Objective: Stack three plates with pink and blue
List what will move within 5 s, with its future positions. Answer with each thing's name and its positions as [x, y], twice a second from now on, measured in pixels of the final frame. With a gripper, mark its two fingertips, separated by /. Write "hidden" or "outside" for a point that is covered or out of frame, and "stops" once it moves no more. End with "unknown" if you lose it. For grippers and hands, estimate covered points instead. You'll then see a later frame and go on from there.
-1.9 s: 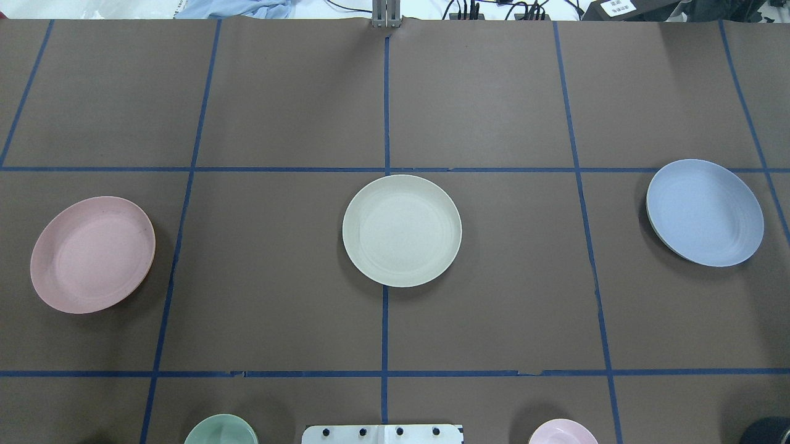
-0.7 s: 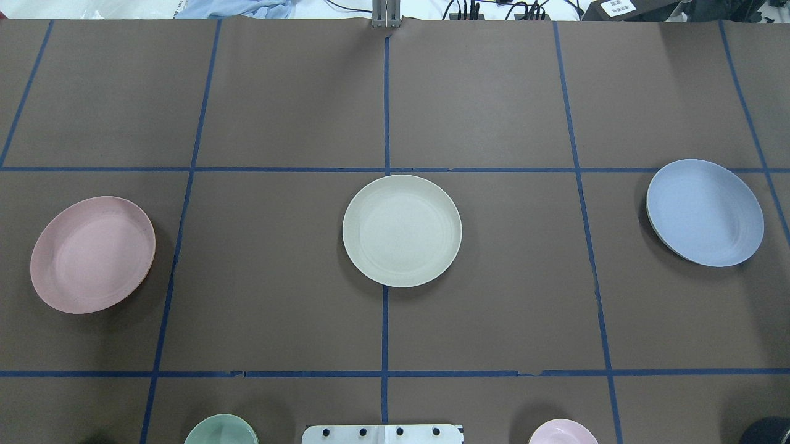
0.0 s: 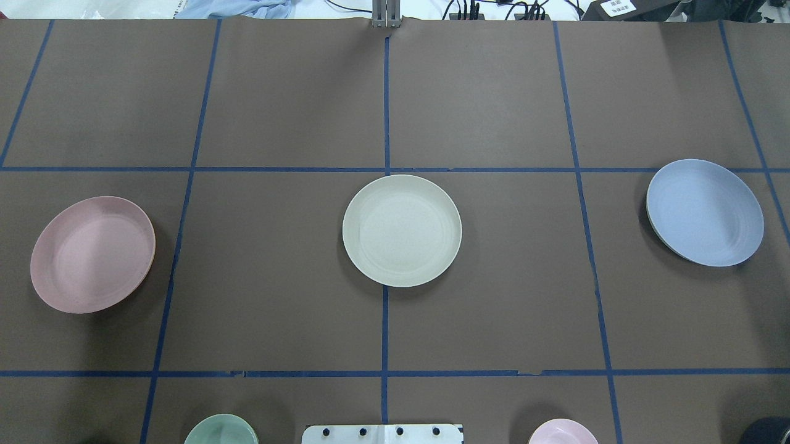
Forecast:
pink plate: [93, 254] [93, 254] [93, 254] [97, 253] [100, 249] [112, 230] [146, 204] [181, 178] [218, 170] [257, 180] [297, 190]
robot's left gripper: outside outside/[27, 227] [31, 247]/[65, 243] [53, 249]/[57, 249] [52, 249]/[55, 248] [50, 225]/[52, 224] [87, 188]/[89, 187] [122, 175]/[124, 174] [152, 172]/[154, 171] [179, 176]/[181, 175] [254, 210]/[256, 209]
robot's right gripper: outside outside outside outside outside outside [759, 208]/outside [739, 218]/[777, 213] [743, 224]/[757, 222] [745, 226]/[750, 225] [748, 213]/[750, 213]

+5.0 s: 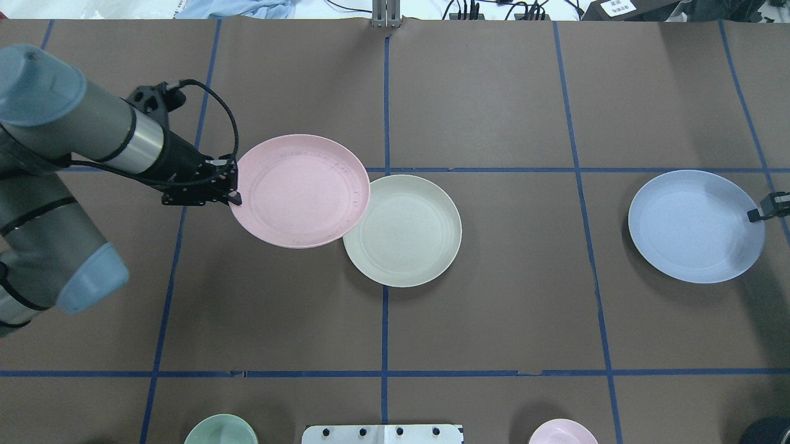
pink plate: [300, 191] [333, 199] [366, 207] [395, 214] [398, 220] [400, 225] [402, 229] [402, 229] [402, 229] hidden hidden
blue plate: [696, 226] [685, 203] [673, 181] [659, 160] [629, 151] [598, 142] [534, 148] [419, 191] [406, 207] [402, 221] [402, 228]
robot's left gripper: [259, 213]/[262, 212] [305, 224]/[308, 223] [323, 226]/[325, 225] [337, 225]/[339, 224] [337, 226]/[345, 223] [320, 232]/[359, 216] [274, 200]/[317, 190] [240, 180]/[286, 175] [236, 176]/[281, 172] [235, 176]/[281, 172] [219, 168]/[264, 166]
robot's right gripper: [747, 211]/[749, 211] [733, 186]/[734, 186] [725, 173]/[726, 174] [719, 167]/[721, 167] [703, 160]/[705, 161] [657, 148]/[659, 149] [539, 175]/[541, 176] [468, 204]/[470, 205] [460, 217]/[462, 218] [448, 215]/[465, 220] [471, 180]/[516, 195]

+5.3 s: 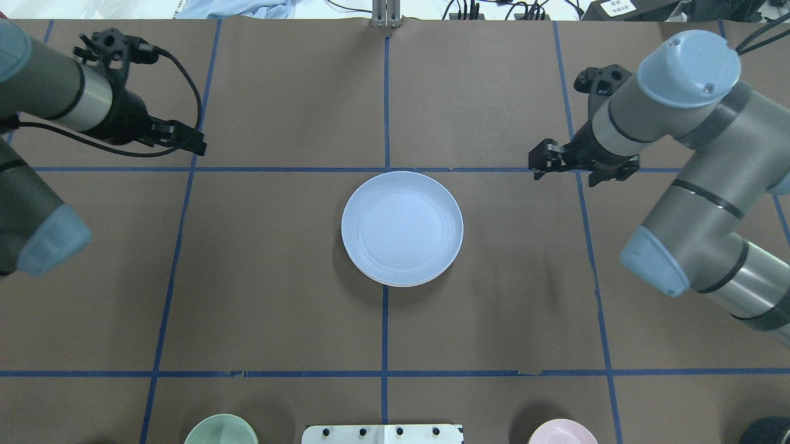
robot's left gripper: [156, 140]/[202, 148] outside/[19, 92] outside outside outside outside outside outside stops
robot's right gripper: [538, 175]/[587, 181] [700, 170]/[752, 159] outside outside outside outside outside outside outside outside outside

